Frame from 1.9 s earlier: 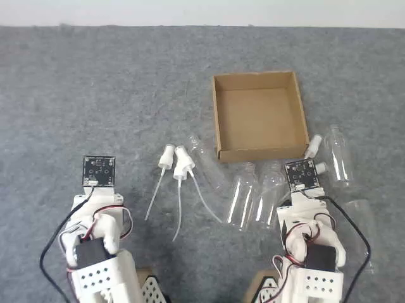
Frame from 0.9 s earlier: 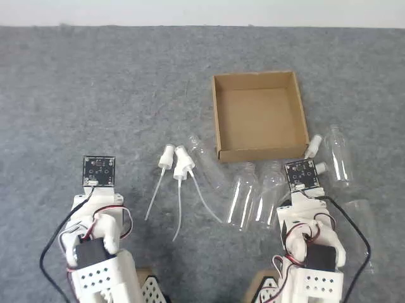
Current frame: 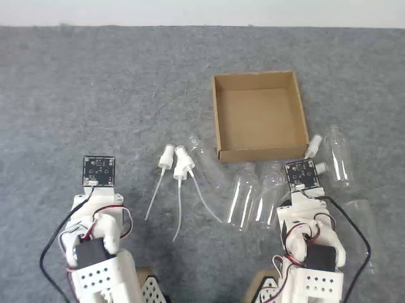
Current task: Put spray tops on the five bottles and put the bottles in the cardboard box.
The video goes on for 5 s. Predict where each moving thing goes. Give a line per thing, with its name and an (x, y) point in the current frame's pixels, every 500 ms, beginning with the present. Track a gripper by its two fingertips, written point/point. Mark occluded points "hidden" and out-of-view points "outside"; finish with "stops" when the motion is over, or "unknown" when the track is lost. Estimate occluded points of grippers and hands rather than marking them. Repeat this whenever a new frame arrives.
left gripper: (104, 194)/(109, 194) (104, 194)/(109, 194) (104, 194)/(109, 194) (104, 194)/(109, 194) (104, 194)/(109, 194) (104, 194)/(109, 194) (104, 194)/(109, 194) (104, 194)/(109, 194) (105, 193)/(110, 193) (109, 182)/(114, 183) (111, 181)/(116, 181)
right gripper: (292, 196)/(297, 194) (292, 196)/(297, 194) (292, 196)/(297, 194) (292, 196)/(297, 194) (292, 196)/(297, 194) (292, 196)/(297, 194) (292, 196)/(297, 194) (292, 196)/(297, 194) (292, 196)/(297, 194) (294, 189)/(299, 188) (314, 182)/(319, 182)

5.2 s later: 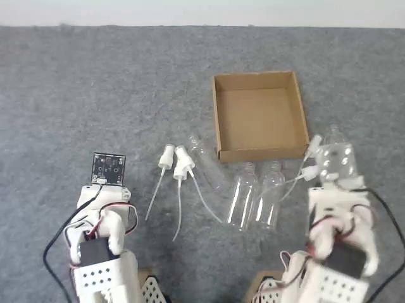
right gripper: (323, 179)/(329, 179) (348, 207)/(357, 205) (362, 222)/(372, 222) (377, 237)/(386, 239) (383, 233)/(394, 236) (381, 221)/(392, 225) (380, 214)/(390, 214) (381, 203)/(389, 196) (384, 203)/(391, 191) (387, 205)/(394, 193) (388, 205)/(397, 195)

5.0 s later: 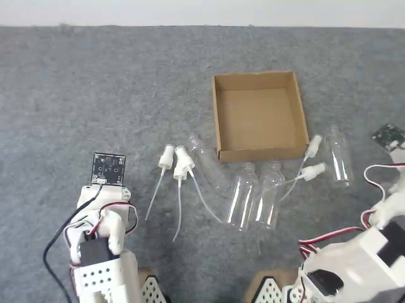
white spray top with tube: (159, 179) (159, 179) (159, 179) (159, 179) (159, 179) (159, 179) (159, 179) (154, 177) (148, 175) hidden hidden
left gripper: (111, 181)/(116, 182) (111, 181)/(116, 182) (111, 181)/(116, 182) (112, 178)/(119, 180) (114, 174)/(122, 177) (122, 168)/(133, 172) (150, 151)/(168, 157) (157, 154)/(172, 158) (155, 157)/(166, 161) (144, 172)/(156, 176) (136, 184)/(147, 187)
right gripper: (388, 205)/(397, 195) (376, 193)/(389, 189) (365, 169)/(390, 164) (364, 177)/(393, 171) (363, 185)/(395, 178) (363, 192)/(398, 184) (366, 194)/(402, 186) (366, 194)/(402, 186) (366, 193)/(402, 185) (364, 191)/(397, 184) (361, 189)/(393, 183)

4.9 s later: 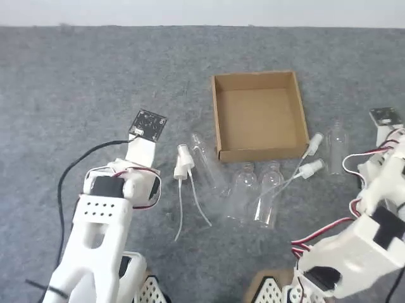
clear plastic bottle: (383, 197) (382, 196) (384, 193) hidden (235, 146) (194, 169) (186, 173) (177, 177) (177, 176) (181, 170) (187, 160)
white spray top with tube: hidden hidden hidden hidden (106, 119) (107, 105) (117, 106) (127, 107) (130, 103) (157, 128) (172, 134)
left gripper: (136, 184)/(147, 187) (136, 184)/(147, 187) (136, 184)/(147, 187) (118, 138)/(133, 141) (89, 85)/(110, 82) (73, 63)/(97, 56) (86, 64)/(107, 58) (99, 66)/(118, 61) (104, 61)/(123, 56) (139, 94)/(155, 91) (151, 102)/(170, 101)
right gripper: (362, 189)/(394, 183) (356, 189)/(390, 181) (359, 188)/(390, 180) (322, 150)/(351, 142) (216, 151)/(248, 133) (177, 176)/(203, 152) (167, 179)/(194, 154) (158, 181)/(185, 157) (157, 180)/(185, 156) (161, 177)/(197, 148) (164, 162)/(189, 136)

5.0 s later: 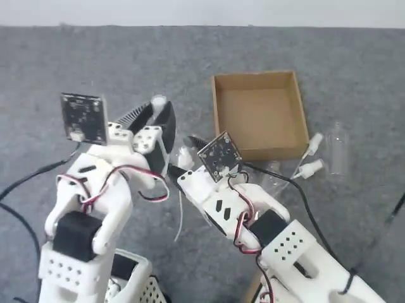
clear plastic bottle: (187, 160) (188, 158) (188, 159) (189, 160) (189, 160) (206, 129) (178, 112) (189, 128) (202, 134) (223, 97) (234, 83)
white spray top with tube: (172, 134) (175, 139) (176, 140) (178, 143) (178, 143) (198, 107) (171, 93) (182, 110) (196, 117) (220, 81) (231, 67)
left gripper: (151, 102)/(170, 101) (153, 98)/(178, 100) (150, 95)/(174, 96) (161, 98)/(177, 100) (142, 94)/(178, 101) (139, 133)/(172, 140) (159, 151)/(202, 173) (162, 150)/(203, 175) (161, 148)/(198, 172) (149, 145)/(166, 153) (146, 144)/(151, 145)
right gripper: (164, 162)/(189, 136) (165, 159)/(191, 135) (165, 160)/(192, 137) (166, 160)/(193, 137) (165, 157)/(192, 137) (182, 119)/(217, 105) (159, 110)/(190, 95) (168, 123)/(201, 109) (180, 125)/(214, 113) (202, 85)/(234, 78) (215, 68)/(245, 65)

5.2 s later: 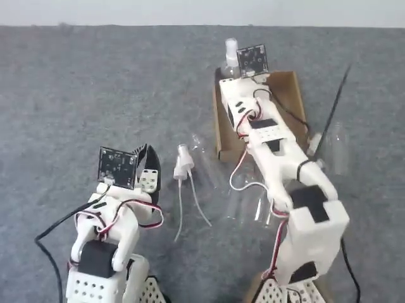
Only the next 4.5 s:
clear plastic bottle: (235, 83) (236, 88) (239, 86) (236, 88) (239, 93) hidden hidden (240, 93) stops
white spray top with tube: (233, 68) (235, 74) (240, 72) (237, 73) (239, 80) stops
right gripper: (218, 68)/(247, 66) (220, 74)/(248, 71) (225, 72)/(251, 70) (223, 73)/(250, 70) (223, 70)/(258, 68) (227, 58)/(264, 55) (247, 70)/(286, 66) (311, 115)/(344, 110) (336, 139)/(366, 134) (333, 155)/(362, 150)

